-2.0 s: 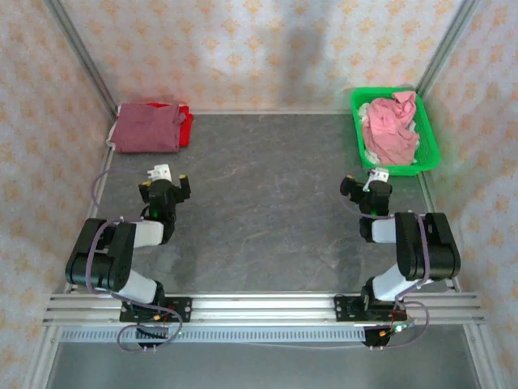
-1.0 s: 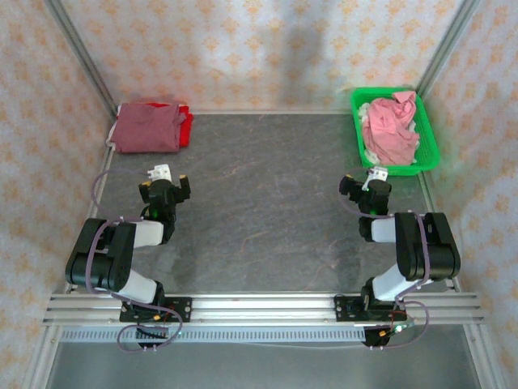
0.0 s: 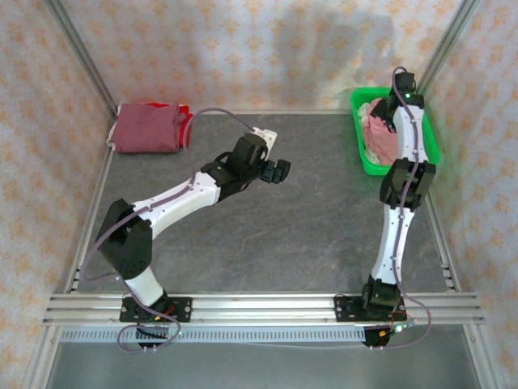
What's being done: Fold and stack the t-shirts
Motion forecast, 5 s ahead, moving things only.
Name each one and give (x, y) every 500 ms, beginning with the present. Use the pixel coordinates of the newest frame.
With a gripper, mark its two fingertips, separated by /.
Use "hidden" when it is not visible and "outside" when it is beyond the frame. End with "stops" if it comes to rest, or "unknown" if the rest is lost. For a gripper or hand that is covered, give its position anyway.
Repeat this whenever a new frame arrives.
pink t-shirt: (391, 130) (390, 130) (361, 136) (302, 156) (280, 179) (278, 183) (277, 183) stops
robot's left gripper: (259, 153)/(284, 163) (258, 160)/(282, 169) (241, 138)/(269, 146) (196, 152)/(229, 156) (212, 181)/(236, 186) (233, 208)/(250, 213) (224, 202)/(225, 202) (220, 201)/(240, 203) (235, 203)/(235, 203) (228, 185)/(247, 188) (235, 195)/(235, 195)
robot's right gripper: (378, 115)/(397, 128) (379, 132)/(380, 132) (404, 68)/(404, 68) (304, 116)/(305, 116) (312, 139)/(326, 144) (294, 205)/(310, 207) (308, 207)/(308, 207) (300, 199)/(314, 201) (308, 207)/(308, 207) (316, 191)/(316, 191) (330, 184)/(330, 184)

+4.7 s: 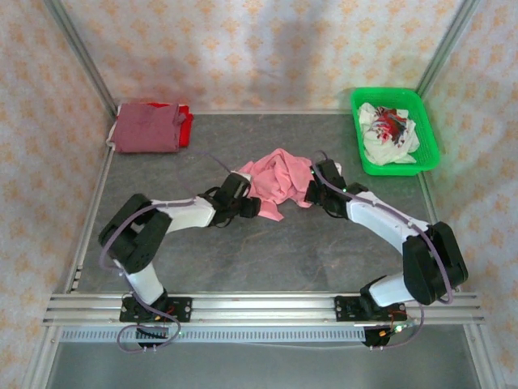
pink t-shirt: (276, 181) (273, 188) (271, 196) (268, 202) (264, 205) (257, 204) (247, 201) (238, 197) (248, 190) (261, 181) (274, 173)
robot's left gripper: (240, 200)/(256, 203) (216, 177)/(216, 177) (172, 168)/(173, 168) (168, 181)/(185, 180) (175, 214)/(190, 211) (185, 210)/(185, 210) (168, 191)/(168, 191) (127, 166)/(127, 166) (141, 107)/(150, 105) (159, 148)/(186, 146) (191, 201)/(208, 197)
robot's right gripper: (317, 192)/(317, 192) (337, 177)/(337, 177) (357, 158)/(357, 158) (338, 158)/(352, 162) (291, 229)/(305, 228) (286, 233)/(293, 232) (302, 203)/(302, 203) (342, 178)/(342, 178) (340, 91)/(343, 92) (304, 143)/(329, 149) (316, 188)/(336, 193)

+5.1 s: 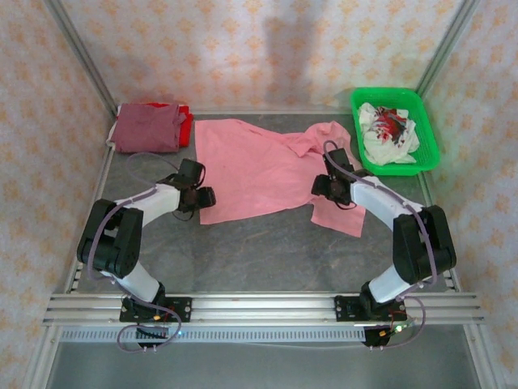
pink t-shirt: (275, 173) (272, 181) (269, 190) (265, 199) stops
robot's left gripper: (195, 203)/(210, 199) (199, 207)/(199, 207) (176, 215)/(176, 215) (166, 230)/(168, 228) (184, 189)/(194, 187) (201, 204)/(211, 203) (199, 203)/(209, 202) (195, 210)/(204, 209) stops
robot's right gripper: (319, 189)/(338, 195) (326, 192)/(341, 198) (311, 228)/(322, 230) (315, 223)/(333, 228) (313, 166)/(324, 172) (298, 164)/(306, 173) (296, 166)/(296, 166) (298, 137)/(299, 138) (291, 171)/(298, 181) (287, 166)/(293, 176) (292, 170)/(295, 177)

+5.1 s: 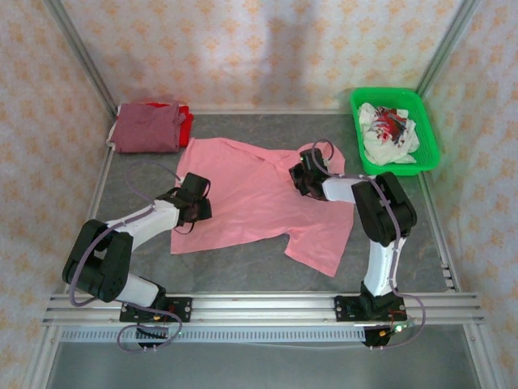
robot's left gripper: (195, 210)/(205, 209) (193, 212)/(203, 210) (191, 210)/(201, 208) (175, 217)/(189, 211) (168, 251)/(181, 241) (163, 250)/(178, 240) (170, 247)/(170, 247) (164, 244)/(172, 240) (164, 259)/(177, 251) (169, 253)/(175, 249) (173, 245)/(174, 245)
robot's right gripper: (293, 172)/(295, 176) (295, 137)/(295, 137) (291, 99)/(301, 106) (301, 165)/(313, 169) (322, 203)/(335, 207) (326, 202)/(338, 207) (328, 201)/(341, 206) (338, 230)/(350, 237) (331, 258)/(344, 267) (327, 261)/(340, 270) (328, 262)/(340, 271)

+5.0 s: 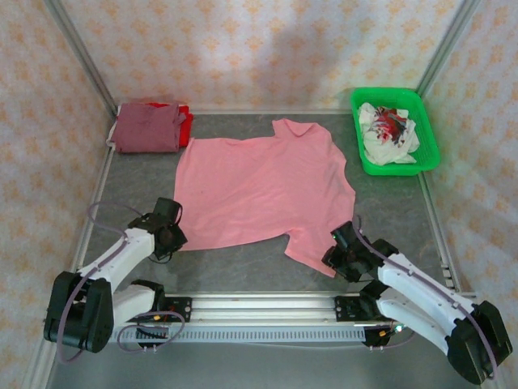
pink t-shirt: (266, 193) (266, 193) (267, 193) (268, 194) (270, 194) (268, 189) (267, 184) (267, 181) (266, 180) stops
robot's left gripper: (173, 245)/(174, 245) (173, 244)/(174, 243) (172, 241)/(172, 241) (172, 243)/(172, 243) (170, 238)/(170, 238) (168, 231)/(169, 231) (171, 217)/(171, 217) (173, 204)/(173, 204) (173, 201)/(173, 201) (175, 176)/(182, 174) (170, 199)/(183, 196)
robot's right gripper: (328, 262)/(340, 271) (336, 268)/(339, 270) (332, 257)/(332, 257) (348, 254)/(348, 254) (359, 253)/(359, 253) (358, 234)/(358, 234) (351, 208)/(351, 208) (352, 193)/(352, 193) (351, 188)/(351, 188) (344, 160)/(349, 164) (338, 166)/(347, 173)

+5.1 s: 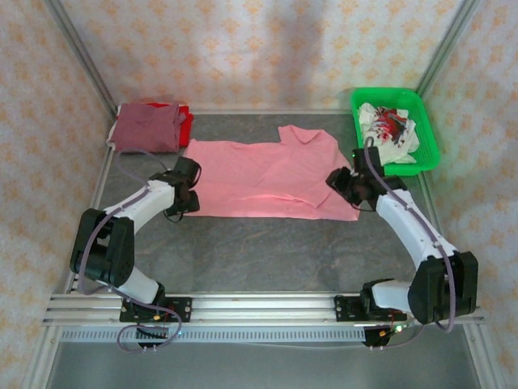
robot's left gripper: (176, 208)/(189, 206) (193, 204)/(207, 202) (189, 212)/(203, 210) (188, 213)/(202, 211) (187, 212)/(201, 210) (188, 213)/(202, 211) (192, 208)/(205, 206) stops
robot's right gripper: (331, 181)/(340, 188) (317, 195)/(326, 204) (312, 197)/(318, 204) (315, 191)/(315, 191) (314, 170)/(314, 170) (308, 162)/(314, 167) (323, 184)/(329, 190) (317, 186)/(321, 190) (318, 174)/(318, 174) (311, 159)/(312, 160) (311, 165)/(319, 170)

